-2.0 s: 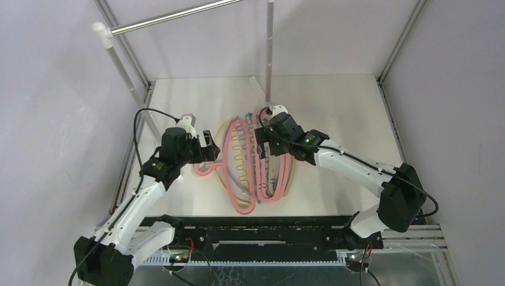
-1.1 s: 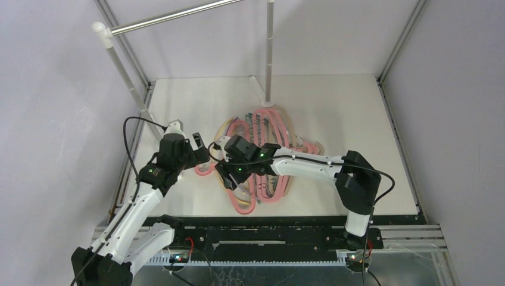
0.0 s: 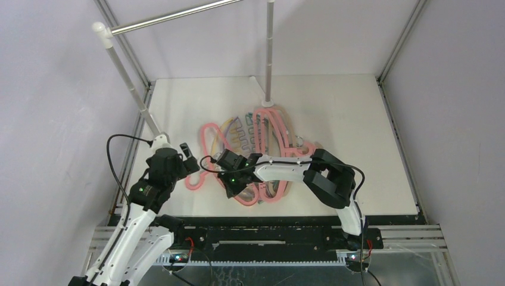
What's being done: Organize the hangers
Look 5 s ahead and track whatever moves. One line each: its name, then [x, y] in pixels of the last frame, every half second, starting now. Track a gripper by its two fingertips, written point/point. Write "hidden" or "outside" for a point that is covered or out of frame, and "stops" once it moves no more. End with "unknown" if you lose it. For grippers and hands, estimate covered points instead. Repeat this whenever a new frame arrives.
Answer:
pink plastic hanger: [225, 166] [224, 141] [221, 78] [200, 65] [200, 58] [203, 51] [206, 44] [205, 44] [207, 44] [211, 46] [205, 46]
robot's left gripper: [173, 168]/[195, 159] [169, 165]/[190, 156] [162, 153]/[183, 144] [165, 153]/[186, 144] [167, 154]/[188, 145] [165, 156]/[186, 147] [165, 157]/[187, 148] [166, 157]/[188, 148] [168, 159]/[189, 150] stops
robot's right gripper: [230, 195]/[231, 194] [228, 174]/[229, 173] [219, 110]/[219, 110] [206, 98]/[206, 98] [202, 87]/[202, 87] [197, 68]/[197, 68] [201, 67]/[201, 67] [221, 78]/[226, 87] [260, 102]/[274, 106] [283, 168]/[296, 167] [285, 174]/[294, 173]

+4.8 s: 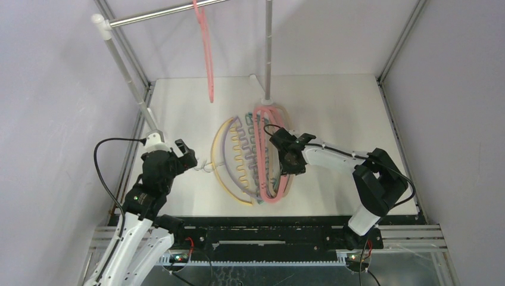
pink plastic hanger: [275, 155] [274, 154] [273, 153] [265, 142] [258, 135] [246, 141] [237, 142] [234, 142] [231, 142] [242, 156] [255, 201]
robot's left gripper: [171, 159]/[193, 151] [172, 163]/[194, 154] [173, 163]/[195, 155] [174, 161]/[196, 153] [186, 153]/[205, 146] [197, 141]/[215, 134] [205, 138]/[221, 131] [204, 137]/[222, 131] [209, 143]/[227, 137] stops
robot's right gripper: [286, 175]/[296, 173] [281, 171]/[291, 170] [283, 172]/[286, 172] [286, 159]/[289, 159] [274, 150]/[277, 149] [265, 155]/[268, 154] [255, 155]/[258, 154] [258, 154]/[261, 152] [255, 153]/[257, 152] [247, 152]/[247, 152] [249, 161]/[256, 157]

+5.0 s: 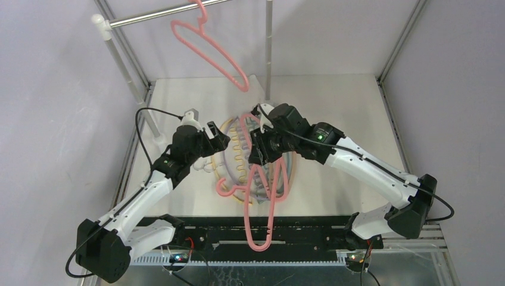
pink plastic hanger: [255, 201] [255, 201] [254, 197] [253, 193] [259, 173] [272, 128] [269, 106] [242, 56] [238, 43] [241, 40] [243, 41]
robot's left gripper: [212, 144]/[229, 138] [209, 151]/[227, 145] [197, 156]/[213, 149] [197, 161]/[213, 153] [196, 161]/[212, 153] [193, 147]/[210, 139] [190, 148]/[207, 139] [187, 148]/[204, 139] [185, 151]/[202, 142] [185, 153]/[203, 144] [185, 155]/[203, 146]
robot's right gripper: [249, 161]/[256, 157] [245, 195]/[258, 185] [239, 214]/[255, 203] [244, 212]/[253, 207] [262, 202]/[262, 202] [268, 144]/[268, 144] [261, 123]/[261, 123] [235, 64]/[235, 64] [228, 44]/[228, 45] [227, 40]/[227, 41] [233, 42]/[233, 42]

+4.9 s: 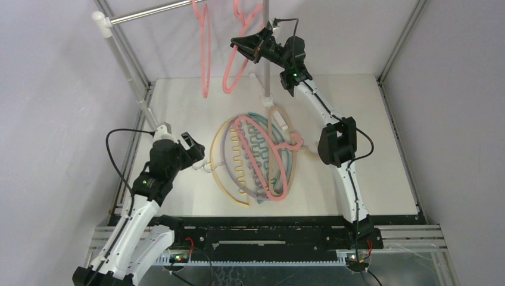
pink plastic hanger: [243, 41] [240, 41] [228, 44] [226, 44] [229, 43] [233, 42] [236, 42] stops
robot's right gripper: [233, 41]/[233, 42] [226, 40]/[226, 40] [217, 37]/[217, 38] [218, 39]/[218, 40] [226, 28]/[223, 42] [239, 36]/[242, 56] [266, 68]/[287, 74] [292, 158]/[311, 156] [278, 179]/[291, 178] [276, 177]/[287, 176] [277, 179]/[285, 178]

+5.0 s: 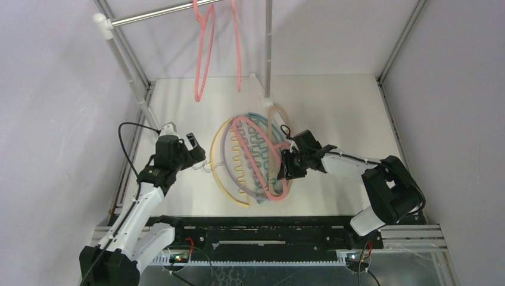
pink plastic hanger: [267, 156] [266, 158] [267, 157] [280, 117] [275, 66] [261, 44] [256, 39] stops
robot's left gripper: [183, 159]/[203, 151] [183, 163]/[202, 155] [182, 162]/[202, 153] [185, 158]/[204, 149] [184, 150]/[203, 141] [181, 151]/[201, 142] [182, 153]/[202, 144] [181, 154]/[201, 145] [178, 155]/[198, 146] [177, 150]/[197, 141] [176, 151]/[196, 142]
robot's right gripper: [277, 179]/[285, 178] [282, 179]/[282, 179] [287, 175]/[287, 175] [304, 137]/[304, 137] [289, 91]/[289, 91] [274, 71]/[274, 71] [270, 53]/[270, 53] [260, 58]/[260, 58] [262, 49]/[262, 49] [258, 48]/[258, 48] [255, 38]/[260, 38]

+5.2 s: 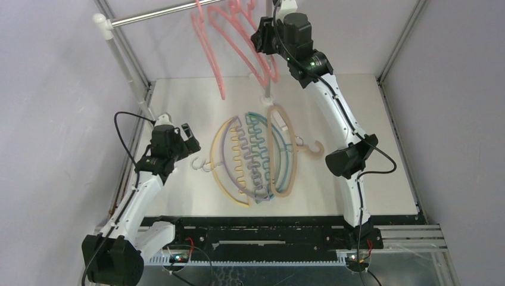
beige plastic hanger: [287, 151] [287, 151] [287, 151] [287, 151] [287, 151] [285, 149] [277, 140] [269, 133] [264, 128] [261, 125] [260, 122]
robot's left gripper: [176, 151]/[197, 142] [177, 150]/[197, 141] [176, 143]/[196, 135] [181, 145]/[201, 137] [182, 149]/[202, 141] [186, 155]/[205, 149] [216, 150]/[235, 149] [238, 145]/[258, 147] [252, 147]/[272, 152] [263, 152]/[282, 158] [262, 152]/[281, 157]
robot's right gripper: [252, 37]/[264, 36] [263, 30]/[287, 28] [301, 73]/[323, 75] [295, 161]/[309, 162] [291, 164]/[302, 166] [295, 164]/[295, 164] [287, 152]/[287, 152] [282, 149]/[282, 149] [275, 139]/[275, 139] [275, 140]/[275, 140] [274, 133]/[274, 133]

